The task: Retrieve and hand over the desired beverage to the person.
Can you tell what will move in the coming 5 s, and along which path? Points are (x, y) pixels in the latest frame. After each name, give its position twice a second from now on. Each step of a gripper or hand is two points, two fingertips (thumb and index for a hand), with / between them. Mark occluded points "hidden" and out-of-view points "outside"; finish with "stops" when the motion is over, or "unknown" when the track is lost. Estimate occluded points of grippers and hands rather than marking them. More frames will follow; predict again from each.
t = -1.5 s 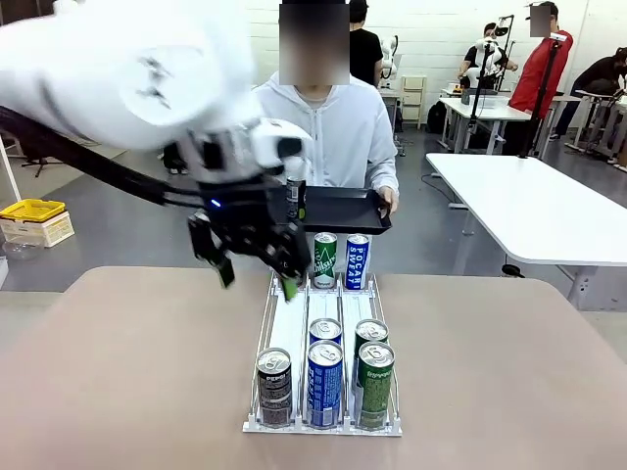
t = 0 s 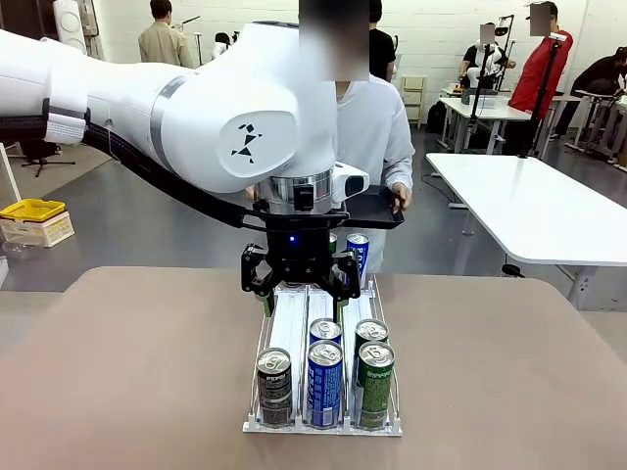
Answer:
robot's left gripper: (337, 318)/(275, 313) (348, 327)/(286, 325) (351, 339)/(291, 344) (359, 338)/(301, 345) (363, 346)/(305, 353) (359, 356)/(300, 357) (356, 359)/(297, 356) (351, 362)/(293, 357) (346, 363)/(300, 360) (332, 361)/(319, 361) (326, 361)/(325, 361)

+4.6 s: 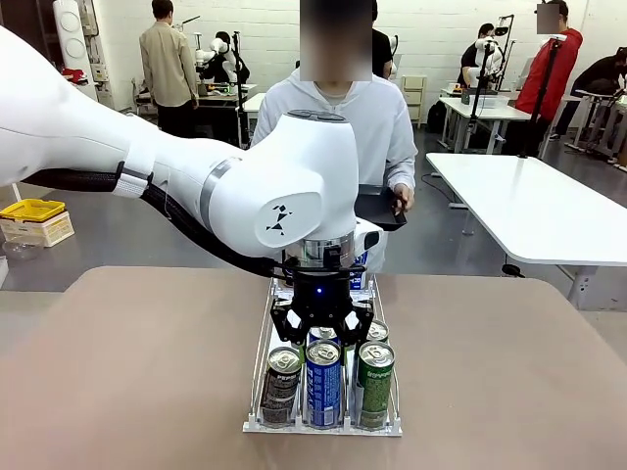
blue Pocari Sweat can: (323, 384) (323, 384) (333, 353) (349, 291) (357, 258) (359, 258) (359, 258) (359, 258) (344, 239) (338, 233) (337, 235)
blue Pocari Sweat can: (325, 358) (325, 358) (323, 369) (321, 384) stops
black serving tray: (331, 208) (331, 207) (331, 204) (329, 195) (326, 193) (322, 210) (319, 227) (315, 245) (312, 253) (310, 253) (307, 254)
black Pepsi can: hidden hidden hidden (306, 183) (301, 180) (294, 196) (289, 212) (284, 229) (279, 237) stops
hand on the left: (263, 196)/(261, 207) (263, 195)/(261, 206) (262, 191)/(261, 203) (260, 180)/(260, 194) (254, 176)/(252, 192) (242, 191)/(240, 209) (231, 207)/(232, 226) (219, 223)/(223, 243) (213, 232)/(218, 253) stops
hand on the right: (404, 200)/(397, 212) (404, 199)/(397, 212) (403, 196)/(398, 209) (401, 185)/(398, 198) (402, 181)/(400, 196) (408, 197)/(406, 217) (410, 212)/(408, 235) (412, 227)/(410, 254) (409, 231)/(408, 260) stops
robot's left gripper: (343, 360)/(308, 358) (327, 362)/(325, 361) (353, 336)/(316, 334) (374, 246)/(332, 243) (384, 226)/(342, 223) (385, 227)/(342, 224) (384, 227)/(342, 224) (384, 227)/(342, 224) (372, 215)/(333, 211) (358, 210)/(326, 206) (355, 211)/(325, 209)

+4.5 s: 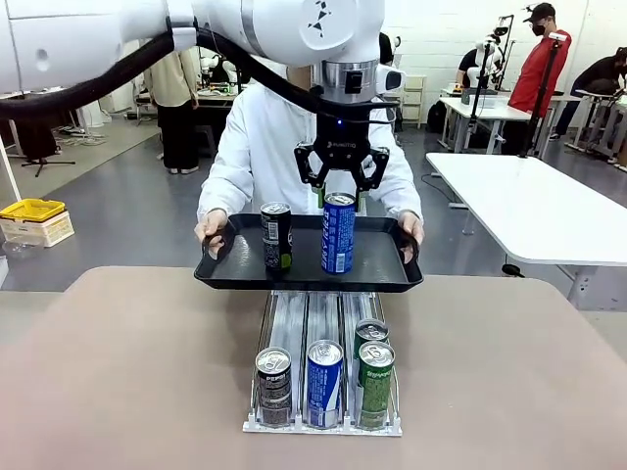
blue Pocari Sweat can: (338, 233) (337, 235) (335, 241) (336, 243) (339, 237) (354, 221) (400, 192) (467, 169) (504, 162) (518, 167) (549, 187)
black serving tray: (310, 253) (307, 254) (306, 254) (308, 253) (310, 248) (323, 232) (365, 208) (429, 190) (471, 182) (499, 186) (537, 208)
black Pepsi can: (277, 237) (275, 238) (275, 238) (276, 238) (279, 233) (295, 218) (344, 195) (427, 177) (485, 172) (517, 179) (555, 200)
hand on the left: (210, 233)/(216, 254) (210, 233)/(215, 253) (210, 232)/(215, 252) (212, 231)/(217, 251) (215, 226)/(219, 247) (229, 212)/(233, 232) (277, 199)/(281, 213) (371, 196)/(376, 206) (455, 189)/(458, 201) (510, 199)/(509, 209) (563, 225)/(561, 234)
hand on the right: (407, 231)/(407, 259) (406, 234)/(404, 261) (406, 234)/(404, 262) (406, 234)/(404, 262) (408, 229)/(406, 257) (415, 213)/(415, 238) (431, 184)/(437, 204) (452, 160)/(457, 171) (469, 156)/(470, 164) (475, 164)/(483, 170) (500, 183)/(505, 190)
robot's left gripper: (358, 210)/(326, 206) (355, 211)/(325, 209) (353, 219)/(323, 216) (361, 213)/(319, 210) (365, 210)/(315, 206) (376, 190)/(318, 188) (272, 208)/(211, 193) (199, 221)/(148, 207) (203, 225)/(153, 209) (203, 225)/(152, 209) (148, 197)/(119, 173)

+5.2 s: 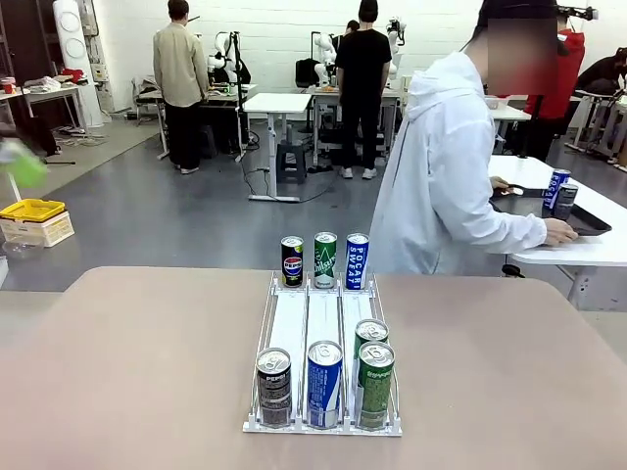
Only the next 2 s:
robot's left gripper: (53, 184)/(47, 163) outside outside outside outside

